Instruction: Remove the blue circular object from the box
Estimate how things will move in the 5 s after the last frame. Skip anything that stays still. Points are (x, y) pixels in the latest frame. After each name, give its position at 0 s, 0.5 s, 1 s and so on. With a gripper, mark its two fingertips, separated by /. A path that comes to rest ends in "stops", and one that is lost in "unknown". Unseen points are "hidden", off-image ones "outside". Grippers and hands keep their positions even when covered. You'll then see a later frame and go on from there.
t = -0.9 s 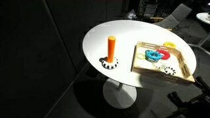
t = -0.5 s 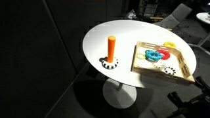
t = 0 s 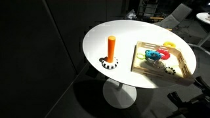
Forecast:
gripper: outside outside (205, 24)/(190, 29) (202, 28)/(187, 33) (196, 33)/(181, 37) (180, 43)/(168, 46) (171, 52)/(160, 55) (164, 55)/(154, 58) (159, 53)/(148, 56) (155, 55)/(145, 58) (151, 57)/(146, 59)

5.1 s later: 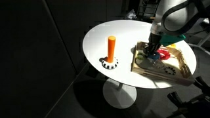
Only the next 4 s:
blue ring: (153, 55) (159, 47) (165, 40) (173, 40) (174, 45) stops
gripper: (150, 56)/(146, 57) (153, 48)/(149, 49) (161, 40)/(157, 41) (169, 41)/(165, 41) (173, 44)/(167, 45) (176, 42)/(163, 44) (175, 38)/(162, 40) (186, 31)/(172, 34) (209, 14)/(194, 17)

